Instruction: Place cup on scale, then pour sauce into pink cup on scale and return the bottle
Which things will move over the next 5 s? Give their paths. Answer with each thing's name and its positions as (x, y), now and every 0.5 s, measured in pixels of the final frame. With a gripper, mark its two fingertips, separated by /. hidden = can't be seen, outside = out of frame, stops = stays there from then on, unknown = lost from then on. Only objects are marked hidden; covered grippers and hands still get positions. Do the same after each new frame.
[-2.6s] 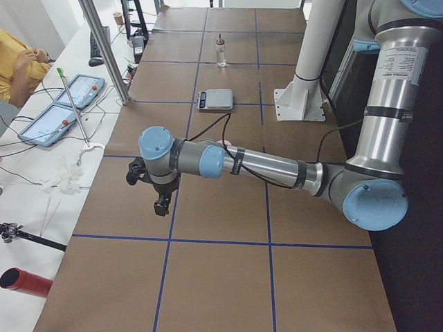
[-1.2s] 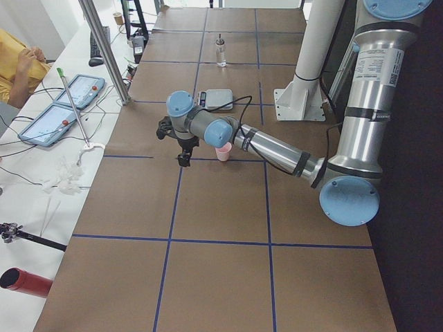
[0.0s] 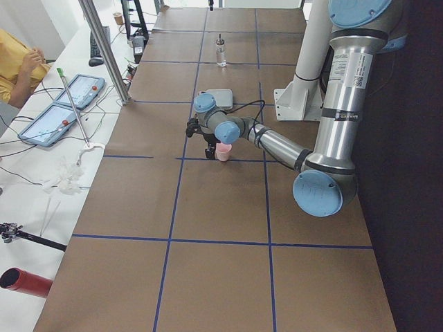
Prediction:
pink cup: (224, 151) (223, 150) (222, 148) (210, 130) (213, 98) (216, 93) stops
robot's left gripper: (214, 158)/(219, 143) (219, 160)/(224, 146) (222, 156)/(224, 151) (209, 133)/(209, 132) (212, 100)/(212, 99) (218, 92)/(218, 91) (220, 93)/(220, 93) (220, 93)/(220, 93) (219, 94)/(219, 92) (216, 86)/(217, 81) (208, 77)/(209, 69)
robot's right gripper: (214, 11)/(212, 6) (214, 11)/(212, 7) (213, 11)/(211, 7) (213, 11)/(211, 7) (212, 11)/(210, 7) (212, 12)/(210, 8) (212, 12)/(210, 8) (213, 13)/(211, 8) (213, 13)/(211, 8) (213, 15)/(210, 11) (214, 21)/(213, 18)

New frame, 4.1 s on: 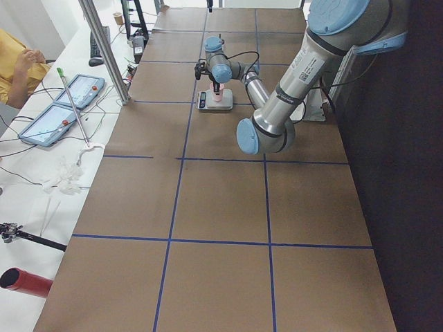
robot's left gripper: (219, 94)/(219, 91) (214, 83)/(215, 77) (207, 76)/(208, 68) (205, 73)/(206, 64) (208, 75)/(209, 66) (209, 78)/(210, 69) stops
robot's right gripper: (213, 13)/(211, 8) (212, 17)/(210, 13) (216, 21)/(215, 18) (223, 22)/(225, 21) (231, 38)/(232, 33) (231, 50)/(231, 43) (227, 55)/(228, 47) (227, 58)/(228, 49) (226, 58)/(227, 50) stops

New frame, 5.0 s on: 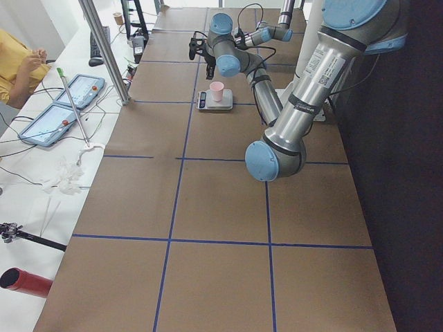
robot's left gripper: (209, 79)/(210, 69) (209, 79)/(210, 69) (209, 79)/(210, 69) (209, 79)/(210, 69) (209, 79)/(210, 69) (209, 79)/(210, 69) (208, 79)/(209, 69) (207, 83)/(208, 73) (204, 89)/(206, 80) (196, 99)/(199, 89) (196, 101)/(198, 92)
robot's right gripper: (223, 57)/(224, 50) (223, 57)/(224, 50) (223, 58)/(223, 51) (222, 59)/(222, 52) (221, 59)/(221, 52) (217, 57)/(217, 51) (215, 57)/(214, 51) (214, 60)/(213, 52) (215, 64)/(214, 55) stops

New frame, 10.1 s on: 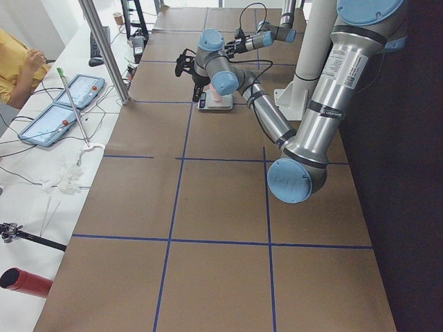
robot's left gripper: (196, 102)/(199, 91) (196, 102)/(199, 92) (196, 102)/(199, 91) (196, 101)/(199, 91) (196, 101)/(199, 91) (196, 101)/(199, 91) (196, 101)/(199, 91) (196, 101)/(199, 90) (196, 100)/(199, 90) (196, 104)/(199, 94) (193, 119)/(197, 109)
robot's right gripper: (220, 56)/(222, 50) (221, 55)/(222, 49) (221, 57)/(223, 51) (222, 58)/(223, 52) (222, 59)/(224, 53) (223, 60)/(224, 54) (224, 62)/(225, 53) (225, 62)/(227, 54) (231, 64)/(232, 55) (238, 58)/(238, 50) (242, 53)/(241, 44)

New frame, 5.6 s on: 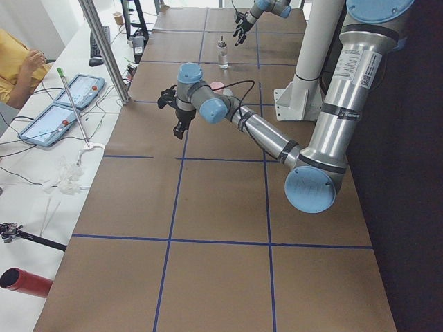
robot's left gripper: (178, 143)/(184, 134) (166, 168)/(174, 158) (158, 195)/(168, 180) (175, 200)/(183, 178) (185, 210)/(193, 188) (179, 222)/(189, 200) (174, 218)/(186, 196) (173, 213)/(185, 192) (189, 219)/(198, 196) (188, 222)/(197, 199) (180, 226)/(189, 203)
robot's right gripper: (236, 43)/(234, 35) (223, 27)/(221, 20) (215, 7)/(213, 0) (218, 1)/outside (219, 1)/outside (218, 0)/outside (220, 1)/outside stops

